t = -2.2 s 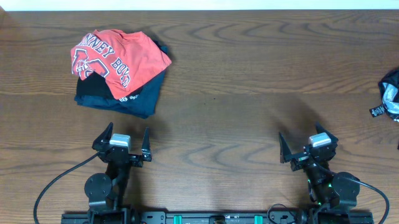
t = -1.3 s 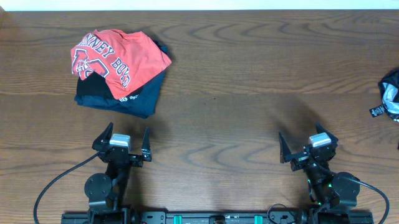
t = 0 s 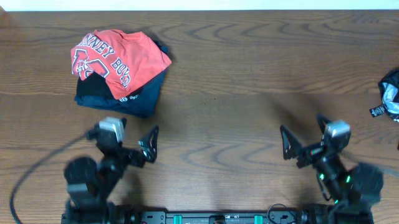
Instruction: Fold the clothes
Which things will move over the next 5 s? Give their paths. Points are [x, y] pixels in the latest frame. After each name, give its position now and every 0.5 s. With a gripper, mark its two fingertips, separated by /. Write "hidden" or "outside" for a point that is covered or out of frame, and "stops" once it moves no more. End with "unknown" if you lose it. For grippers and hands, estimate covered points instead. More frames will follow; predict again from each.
black printed cycling jersey: [390, 95] hidden hidden [390, 95] [390, 94] [376, 86] [328, 71] [275, 72] [344, 83] [325, 76] [310, 73]
robot's left gripper: [125, 118]/[157, 126] [128, 104]/[157, 98] [132, 109]/[160, 102] [132, 109]/[160, 103] [132, 107]/[160, 101] [132, 106]/[160, 100] [130, 102]/[158, 98] [125, 99]/[156, 97] stops
robot's right gripper: [283, 126]/[316, 115] [287, 85]/[317, 86] [362, 71]/[382, 90] outside outside outside [318, 26]/[318, 26] [331, 21]/[331, 21] [396, 22]/[396, 22] [374, 13]/[374, 13] outside

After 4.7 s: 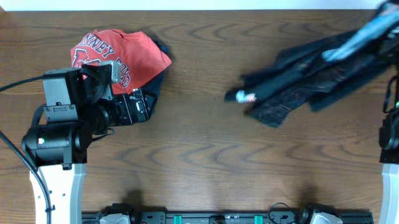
black printed cycling jersey: [318, 73] [305, 73] [277, 80] [246, 91] [246, 91] [246, 91] [243, 96] [238, 101] [234, 103] stops
robot's left gripper: [125, 98]/[156, 97] [126, 98]/[156, 96] [126, 98]/[156, 96] [126, 97]/[156, 95] [126, 98]/[156, 96] [127, 97]/[157, 95] [127, 96]/[156, 94] [124, 97]/[154, 95] [163, 118]/[190, 125] [170, 121]/[188, 128] [183, 129]/[193, 133]
robot's right gripper: outside [351, 21]/[351, 21] [256, 39]/[266, 38] [276, 63]/[295, 66] [256, 78]/[271, 80] [256, 81]/[256, 81] [215, 100]/[215, 100] [200, 124]/[210, 112] [256, 84]/[271, 82] [258, 88]/[272, 87] [258, 88]/[272, 87]

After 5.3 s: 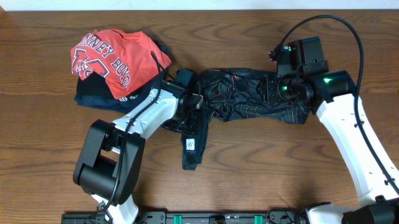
black printed cycling jersey: [232, 105] [232, 105] [230, 105] [226, 106] [228, 105] [231, 105] [234, 102] [239, 96] [236, 97] [238, 96] [245, 99]
robot's left gripper: [186, 130]/[196, 133] [191, 134]/[191, 134] [175, 120]/[175, 120] [154, 116]/[160, 118] [176, 128]/[187, 132] [183, 153]/[193, 158] [186, 155]/[186, 156] [163, 108]/[164, 108] [145, 103]/[146, 103] [137, 104]/[138, 104] [127, 103]/[128, 103]
robot's right gripper: [258, 88]/[272, 87] [259, 88]/[272, 88] [259, 88]/[272, 87] [258, 88]/[272, 87] [268, 83]/[290, 85] [277, 82]/[299, 86] [283, 80]/[303, 85] [287, 91]/[311, 98] [283, 109]/[301, 115] [283, 109]/[283, 109] [331, 93]/[331, 93]

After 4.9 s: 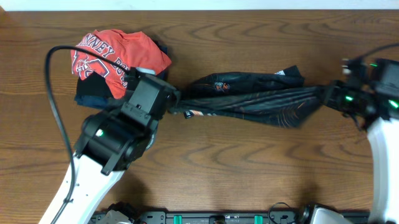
black printed cycling jersey: [244, 99] [247, 101] [246, 102] [243, 103] [241, 104] [243, 105] [244, 107] stops
robot's left gripper: [130, 103]/[131, 103] [133, 96]/[134, 96] [145, 96]/[146, 96] [146, 93]/[148, 94] [144, 95]/[145, 95] [123, 96]/[124, 96] [138, 86]/[139, 86] [146, 84]/[148, 85] [149, 84]/[151, 84] stops
robot's right gripper: [320, 90]/[320, 90] [336, 79]/[336, 79] [311, 99]/[325, 112] [304, 114]/[317, 126] [330, 99]/[330, 99] [377, 93]/[377, 93] [352, 60]/[365, 71] [295, 97]/[309, 106] [285, 117]/[299, 122] [282, 132]/[283, 132] [306, 97]/[306, 97]

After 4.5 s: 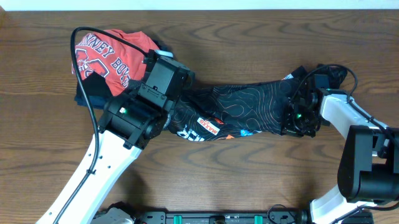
black printed cycling jersey: [243, 107] [246, 106] [248, 106] [253, 107] [263, 114] [273, 121] [274, 106] [288, 137] [285, 122] [254, 111] [285, 124]
robot's left gripper: [150, 84]/[151, 84] [150, 84]/[152, 85] [148, 87]/[150, 88] [136, 89]/[137, 89] [129, 91]/[130, 91] [161, 76]/[162, 77] [123, 62]/[125, 63] [132, 52]/[134, 52] [188, 33]/[189, 34] [127, 43]/[128, 44] [156, 15]/[157, 16]
robot's right gripper: [283, 133]/[283, 133] [311, 92]/[311, 92] [334, 80]/[334, 80] [359, 90]/[359, 90] [381, 100]/[381, 100] [385, 82]/[385, 82] outside outside outside outside outside

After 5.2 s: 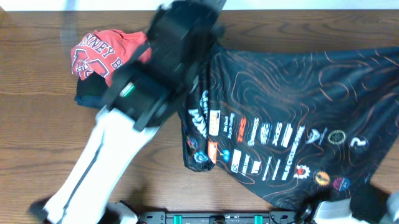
black printed cycling jersey: [288, 121] [271, 117] [269, 113] [269, 113] [269, 113] [269, 113] [269, 113] [269, 113] [269, 114] [264, 115] [257, 117]
robot's left gripper: [185, 3]/[186, 4] outside/[210, 3] [143, 17]/[181, 32] [154, 72]/[188, 83] [171, 134]/[190, 137] [181, 151]/[194, 152] [187, 150]/[190, 150] [173, 154]/[179, 154] [187, 151]/[189, 151] [157, 147]/[158, 147] [141, 134]/[142, 134]
robot's right gripper: outside [378, 19]/[396, 33] [381, 59]/[398, 76] [345, 94]/[359, 107] [337, 100]/[350, 113] stops

